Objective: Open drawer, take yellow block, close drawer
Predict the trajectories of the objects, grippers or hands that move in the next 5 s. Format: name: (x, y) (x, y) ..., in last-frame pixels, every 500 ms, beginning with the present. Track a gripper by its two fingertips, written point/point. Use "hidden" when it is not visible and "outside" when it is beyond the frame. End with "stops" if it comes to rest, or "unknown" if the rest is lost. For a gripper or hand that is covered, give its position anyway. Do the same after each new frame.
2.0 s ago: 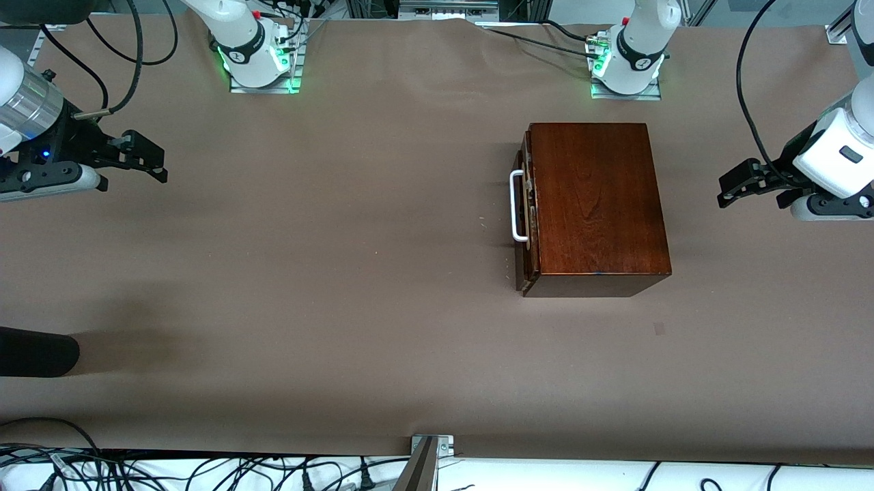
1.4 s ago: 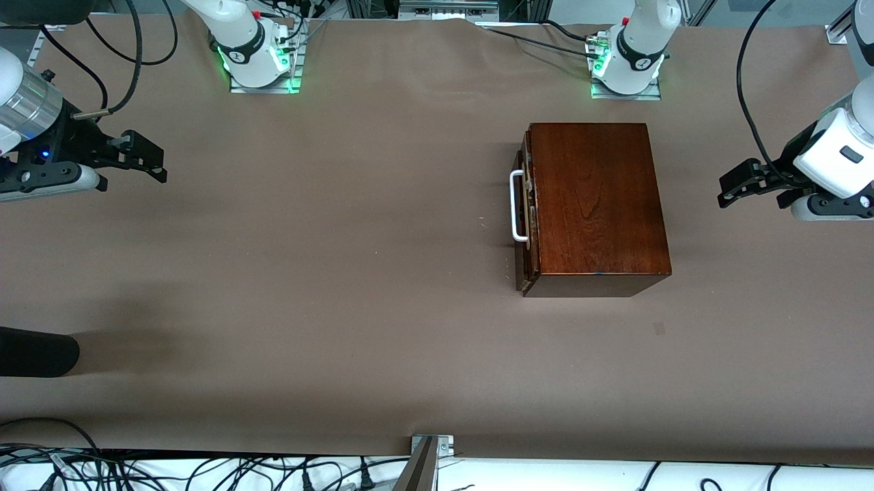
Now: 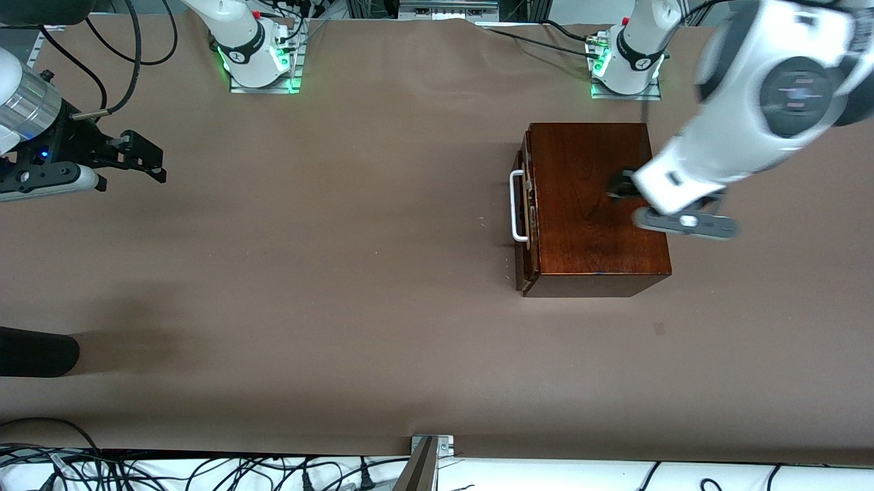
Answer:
wooden drawer with white handle: (587, 207) (587, 207) (587, 207) (587, 207) (584, 207) (579, 207) (575, 207) (554, 207) (543, 207) (538, 207) (533, 207)
yellow block: hidden hidden hidden hidden hidden hidden (530, 177) (511, 176) (502, 176) (497, 175) (492, 174)
robot's left gripper: (621, 192)/(673, 200) (500, 198)/(546, 201) (485, 192)/(527, 191) (486, 192)/(525, 190) (482, 194)/(520, 193) (478, 199)/(515, 198) (467, 203)/(504, 202) (436, 202)/(473, 201) (429, 202)/(466, 202) (425, 202)/(462, 201) (422, 196)/(459, 196)

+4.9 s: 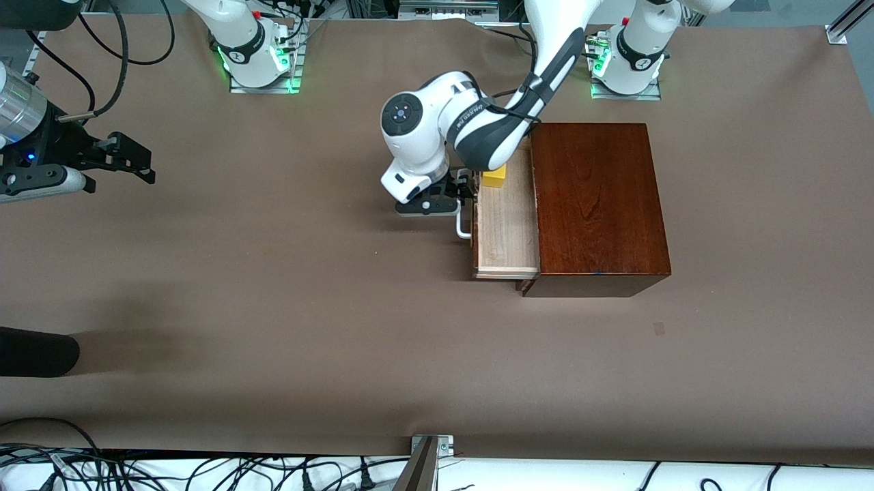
robot's left gripper: (423, 198)/(460, 197) (415, 182)/(453, 182) (458, 168)/(504, 170) (598, 198)/(653, 207) (726, 205)/(784, 220) (751, 191)/(810, 201) (724, 181)/(779, 187) (722, 180)/(777, 185) (706, 177)/(761, 185) stops
robot's right gripper: (96, 187)/(151, 179) (96, 187)/(151, 180) (102, 189)/(156, 181) (214, 199)/(261, 181) (369, 170)/(402, 139) (480, 194)/(494, 163) (497, 195)/(499, 163) (487, 190)/(486, 158) (485, 191)/(484, 160) (486, 188)/(485, 169) (488, 180)/(488, 161)

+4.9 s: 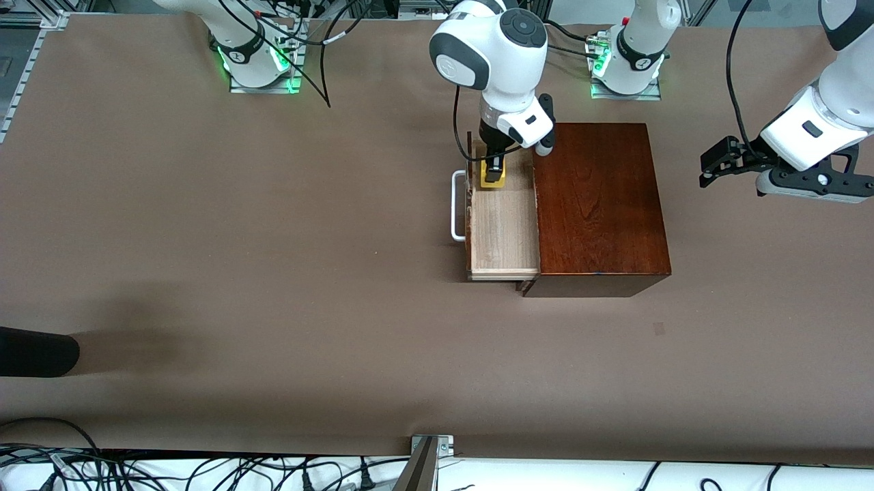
wooden drawer with white handle: (529, 207) (529, 207) (529, 207) (529, 207) (529, 207) (529, 207) (529, 207) (529, 207) (536, 207) (564, 207) (588, 207)
yellow block: (492, 173) (470, 166) (345, 234) (255, 275) (249, 249) (257, 236) stops
robot's left gripper: (708, 177)/(764, 184) (707, 177)/(763, 184) (676, 156)/(731, 169) (581, 137)/(620, 168) (540, 171)/(556, 213) (473, 158)/(481, 199) (444, 171)/(445, 210) (433, 176)/(429, 212) (456, 182)/(454, 219) (496, 179)/(497, 217) (511, 179)/(514, 218)
robot's right gripper: (489, 181)/(490, 161) (462, 174)/(468, 152) (321, 244)/(344, 223) (231, 276)/(257, 261) (230, 248)/(253, 242) (243, 234)/(264, 233) (244, 230)/(265, 229) (216, 244)/(254, 243) (156, 208)/(204, 204) (123, 183)/(177, 179) (89, 172)/(145, 170)

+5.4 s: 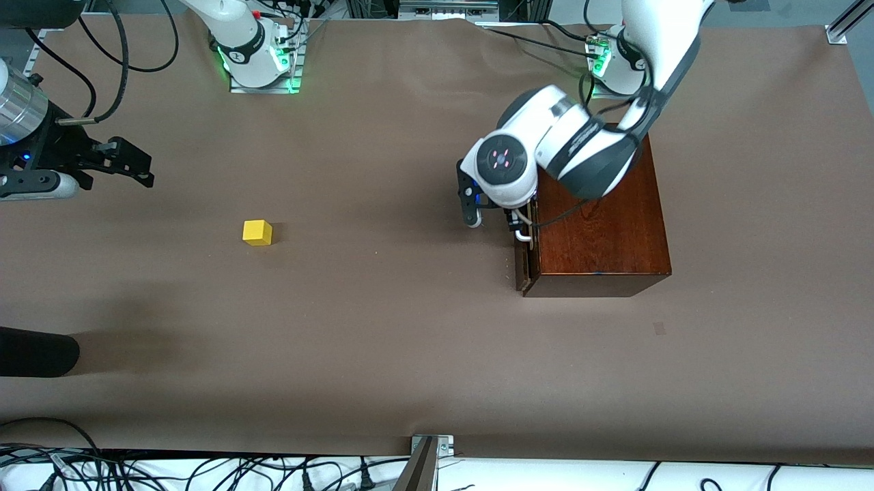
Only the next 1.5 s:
robot's left gripper: (513, 178)/(519, 218) (566, 170)/(585, 215) (696, 196)/(741, 233) (745, 186)/(803, 198)

